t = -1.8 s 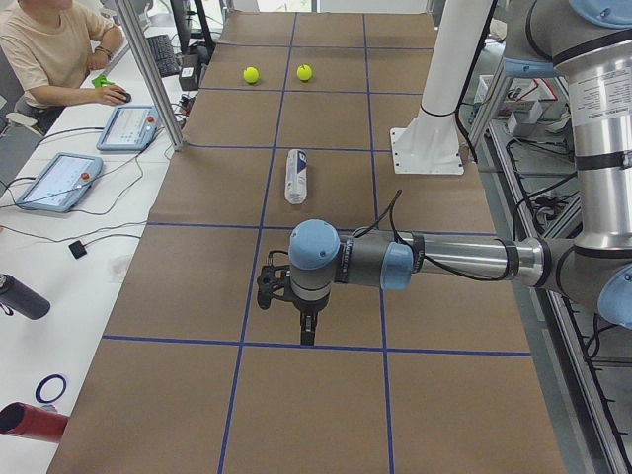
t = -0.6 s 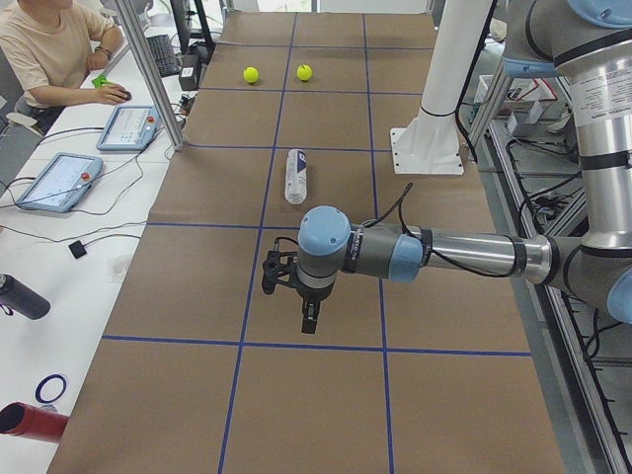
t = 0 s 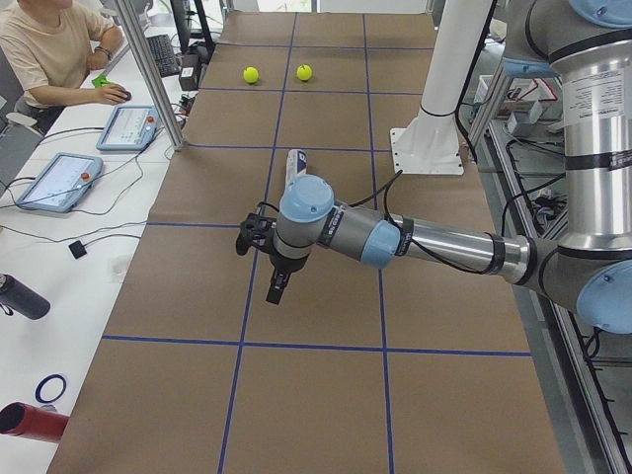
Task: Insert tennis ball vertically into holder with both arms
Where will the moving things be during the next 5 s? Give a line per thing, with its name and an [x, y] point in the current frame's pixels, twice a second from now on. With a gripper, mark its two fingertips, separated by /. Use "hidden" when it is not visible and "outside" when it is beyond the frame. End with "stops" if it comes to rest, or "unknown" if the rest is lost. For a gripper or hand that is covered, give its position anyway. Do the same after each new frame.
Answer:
robot's left gripper: [274, 299]/[286, 266] [245, 265]/[265, 237] [237, 227]/[262, 205] [236, 167]/[264, 152] [258, 132]/[284, 122] [272, 126]/[298, 119] [273, 128]/[298, 125] [287, 140]/[311, 140] [283, 142]/[306, 144] [279, 149]/[302, 150] [283, 152]/[306, 153]

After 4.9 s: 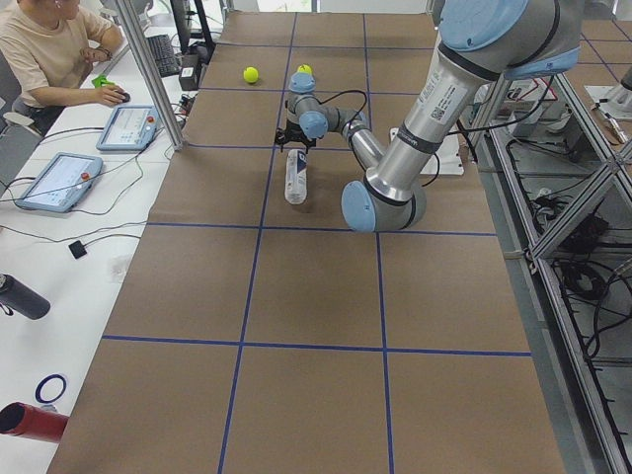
clear tennis ball can: [295, 177] [295, 177] [296, 177] [297, 177] [297, 177] [297, 176] [297, 174] [297, 157] [297, 140] [301, 120] [304, 108]
robot's left gripper: [283, 151]/[305, 153] [285, 154]/[308, 155] [286, 157]/[308, 159] [288, 158]/[310, 160] [288, 159]/[310, 161] [288, 160]/[310, 162] [289, 159]/[308, 160] [287, 149]/[305, 151] [286, 124]/[304, 126] [292, 93]/[311, 94] [295, 78]/[314, 79]

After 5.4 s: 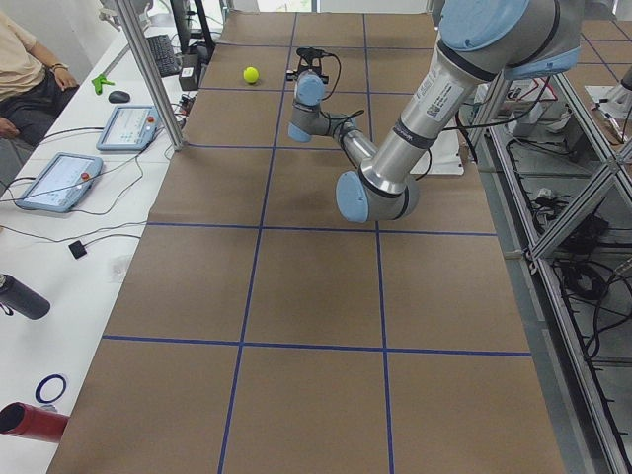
clear tennis ball can: hidden hidden hidden [310, 113] [306, 115] [305, 116] [306, 117] [308, 120] [310, 122] stops
robot's left gripper: [297, 73]/[316, 75] [301, 77]/[320, 77] [301, 80]/[320, 76] [298, 89]/[317, 84] [291, 93]/[310, 89] [291, 94]/[309, 90] [292, 94]/[311, 91] [294, 100]/[312, 96] [299, 102]/[319, 98] [301, 102]/[322, 97] [301, 106]/[323, 101]
robot's right gripper: outside outside outside outside outside [312, 12]/[314, 7] [306, 35]/[308, 28] [304, 42]/[305, 34] stops

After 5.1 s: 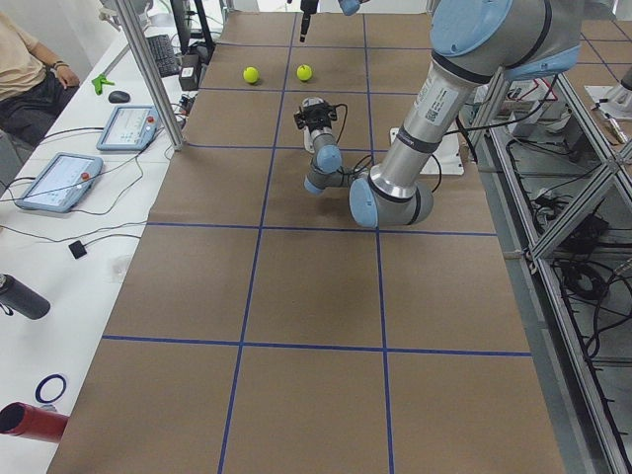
robot's right gripper: [303, 42]/[304, 34] [303, 42]/[304, 34] [303, 42]/[304, 34] [300, 45]/[301, 36] [297, 65]/[299, 56] [301, 74]/[302, 64] [303, 78]/[303, 67] [303, 79]/[303, 72] [296, 75]/[296, 68] [289, 70]/[292, 65] [294, 71]/[299, 66]

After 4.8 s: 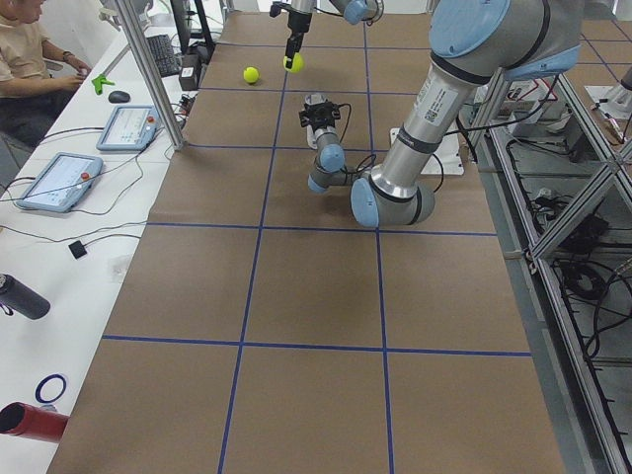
yellow tennis ball: [293, 62] [306, 72] [312, 81] [315, 100] [317, 121] [319, 137] stops
robot's right gripper: [289, 68]/[293, 63] [303, 79]/[308, 73] [308, 90]/[313, 82] [311, 93]/[316, 84] [312, 94]/[318, 83] [304, 84]/[310, 73] [283, 51]/[285, 39] [249, 50]/[249, 40] [239, 60]/[239, 49] [243, 73]/[244, 63] [250, 77]/[251, 67]

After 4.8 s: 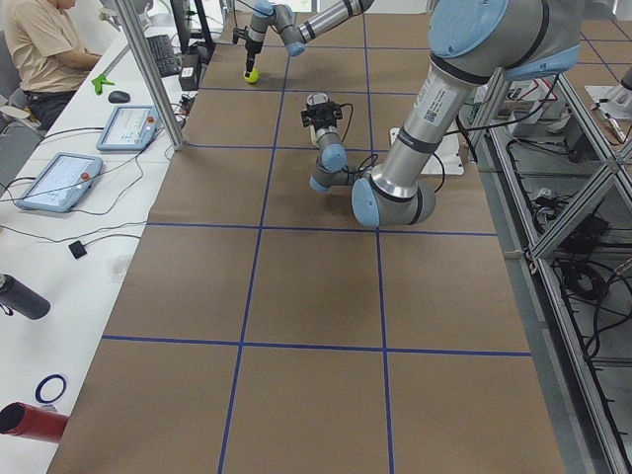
yellow tennis ball: [251, 75] [251, 75] [251, 75] [264, 70] [278, 66] [297, 66] [317, 71] [318, 79] [318, 88] [318, 95] hidden
robot's right gripper: [248, 76]/[248, 66] [251, 79]/[252, 68] [251, 79]/[251, 71] [250, 68]/[250, 62] [269, 62]/[273, 57] [297, 71]/[304, 66] [314, 76]/[320, 70] stops

